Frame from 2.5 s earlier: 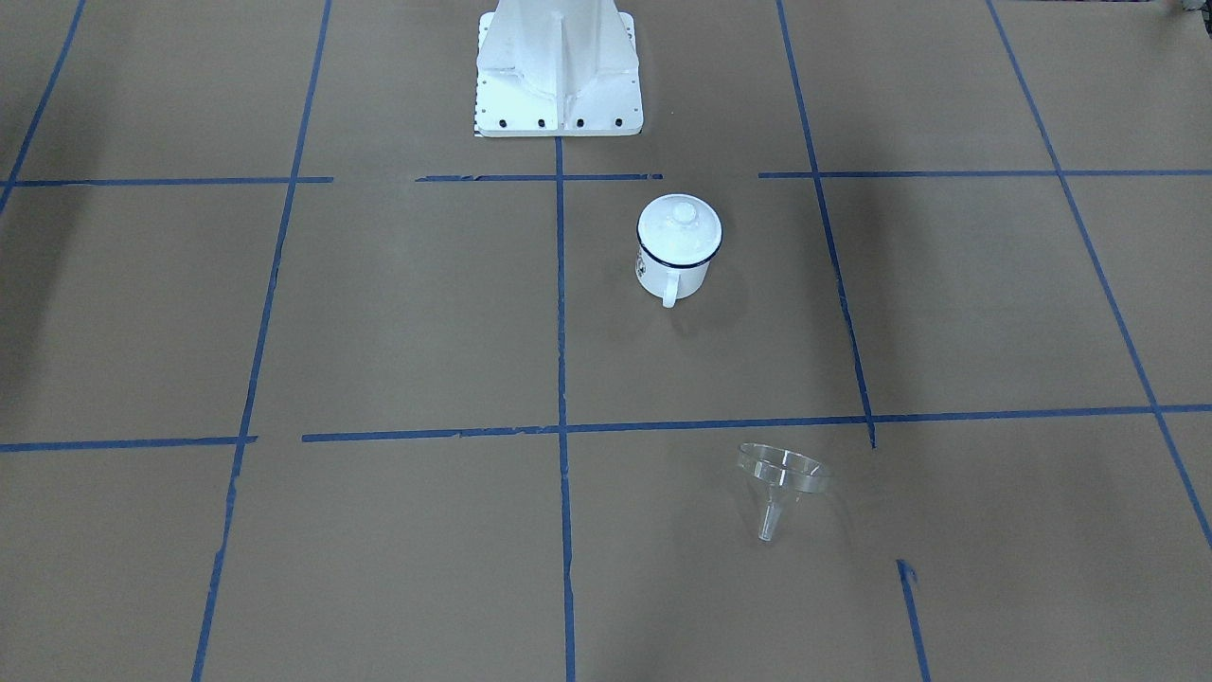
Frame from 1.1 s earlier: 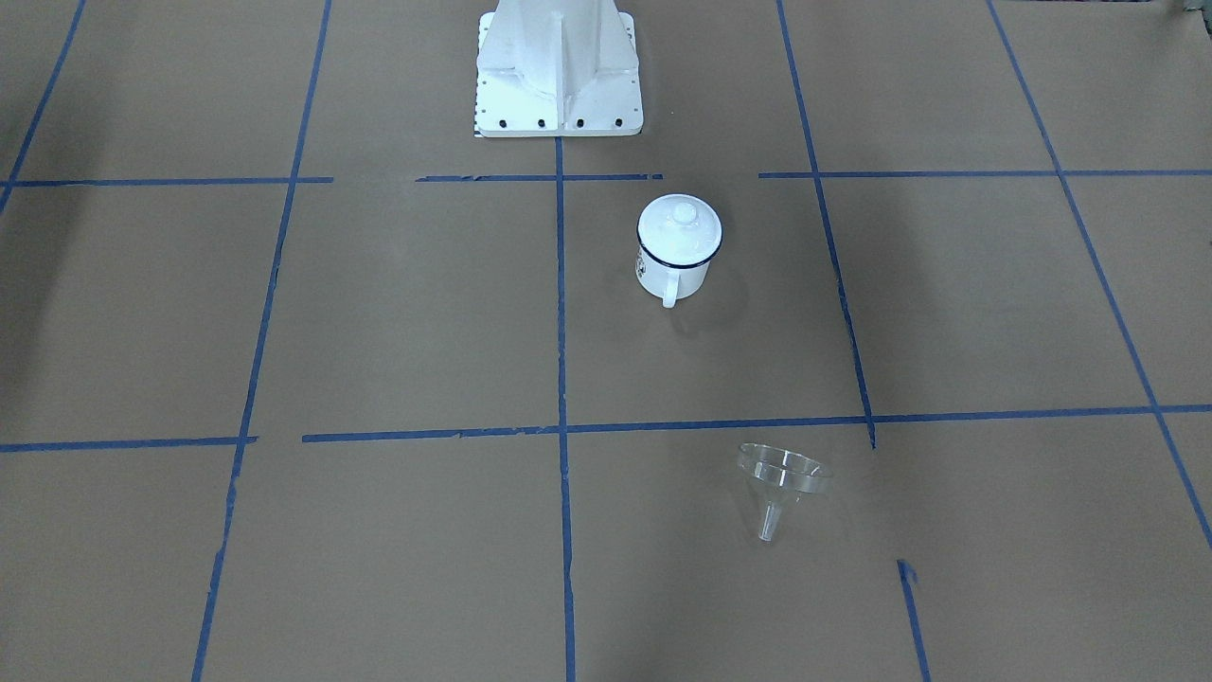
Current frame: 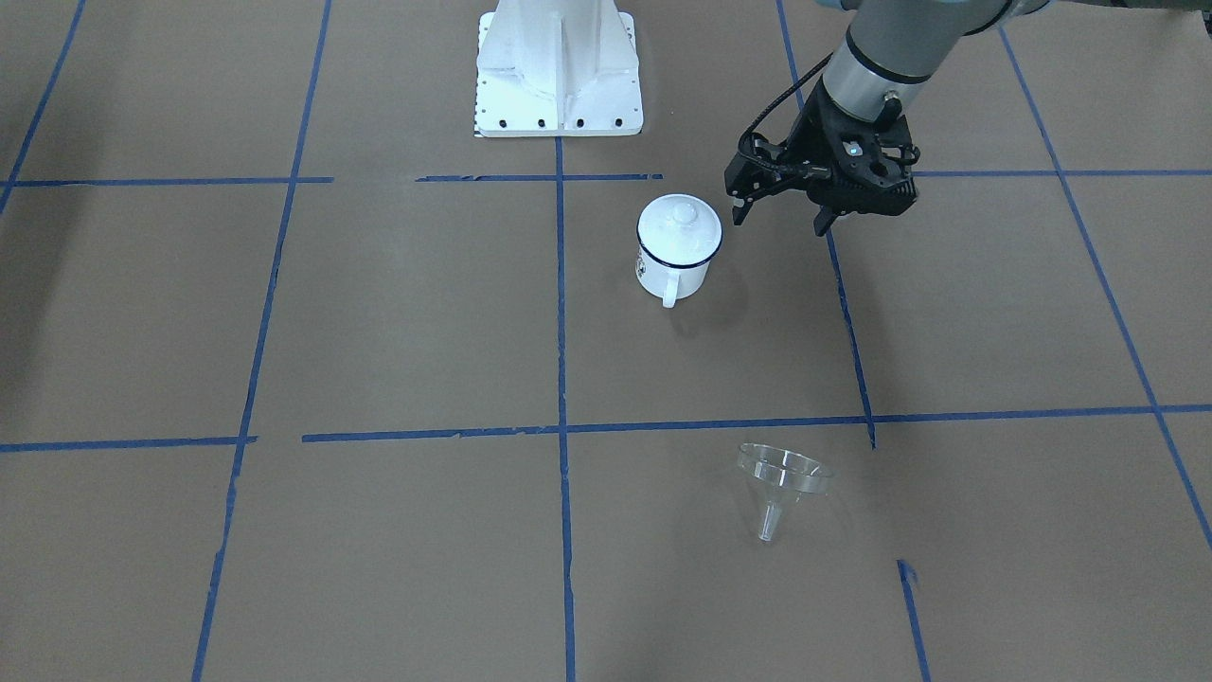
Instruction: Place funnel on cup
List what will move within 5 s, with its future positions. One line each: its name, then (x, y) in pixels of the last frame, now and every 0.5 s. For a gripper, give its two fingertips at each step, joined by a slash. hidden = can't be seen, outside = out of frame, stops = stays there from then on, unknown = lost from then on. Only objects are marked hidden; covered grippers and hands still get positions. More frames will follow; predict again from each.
white round lid: (680, 227) (680, 227) (680, 227) (680, 227) (680, 227) (682, 225) (686, 223) (705, 220) (743, 245) (780, 269) (808, 289)
robot's left gripper: (813, 234)/(739, 224) (755, 222)/(683, 219) (724, 206)/(658, 207) (714, 210)/(660, 211) (702, 214)/(665, 215) (696, 215)/(668, 215) (703, 208)/(677, 208) (746, 205)/(719, 205) (821, 242)/(796, 241) (831, 269)/(807, 267) (829, 278)/(789, 276)

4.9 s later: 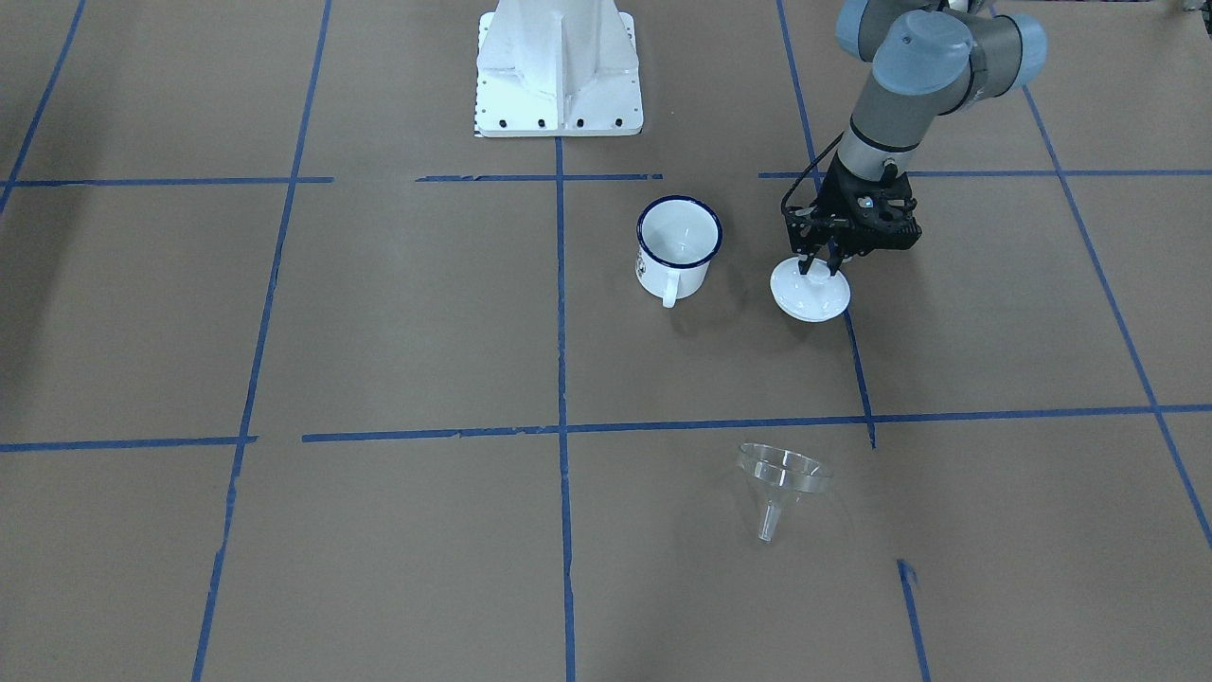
clear plastic funnel: (778, 481) (778, 481) (778, 481) (778, 481) (778, 481) (776, 472) (773, 455) (769, 435) (772, 331) (763, 254) (730, 229)
robot's left gripper: (826, 276)/(797, 275) (836, 278)/(773, 275) (826, 303)/(761, 313) (803, 371)/(757, 404) (789, 438)/(755, 479) (780, 462)/(749, 499) (757, 477)/(752, 484) (739, 427)/(736, 430) (735, 310)/(730, 312) (706, 217)/(700, 220) (658, 191)/(652, 192)

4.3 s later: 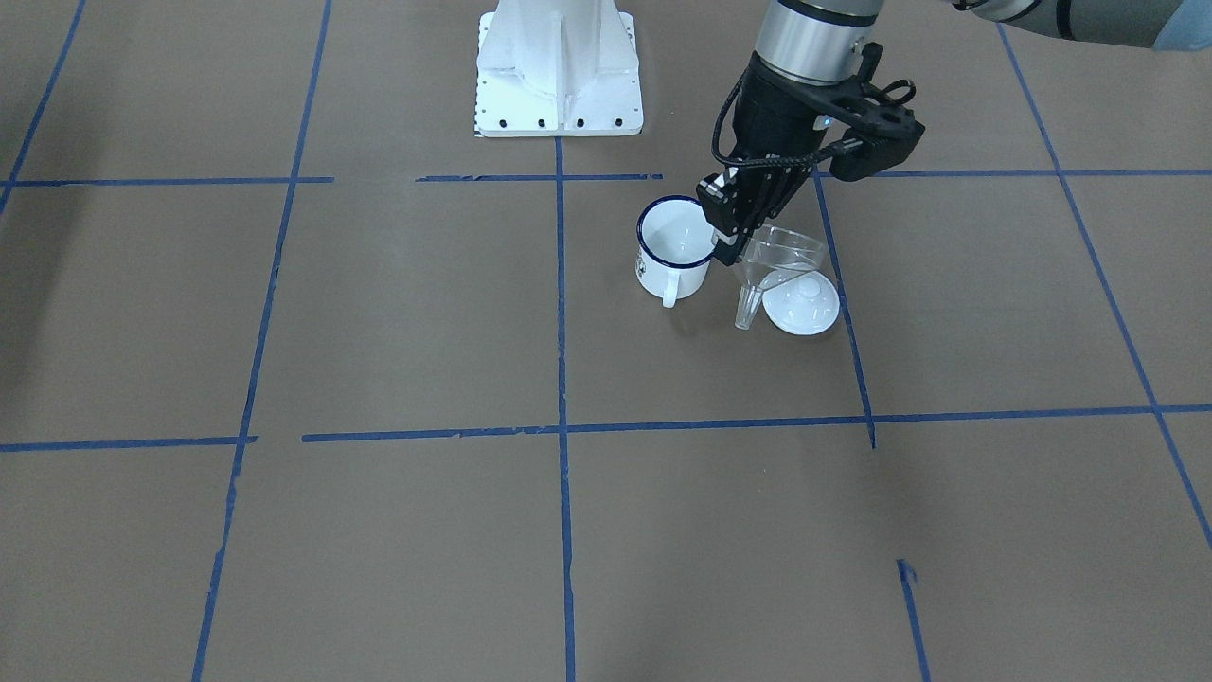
clear plastic funnel: (775, 263) (741, 238) (708, 212) (689, 204) (683, 214) (680, 225) stops
robot's left gripper: (724, 248)/(719, 250) (670, 190)/(664, 192) (651, 200)/(645, 201) (651, 203)/(645, 204) (649, 213)/(641, 214) (677, 205)/(614, 218) (670, 209)/(599, 213) (764, 271)/(686, 269) (1052, 330)/(963, 326) outside outside

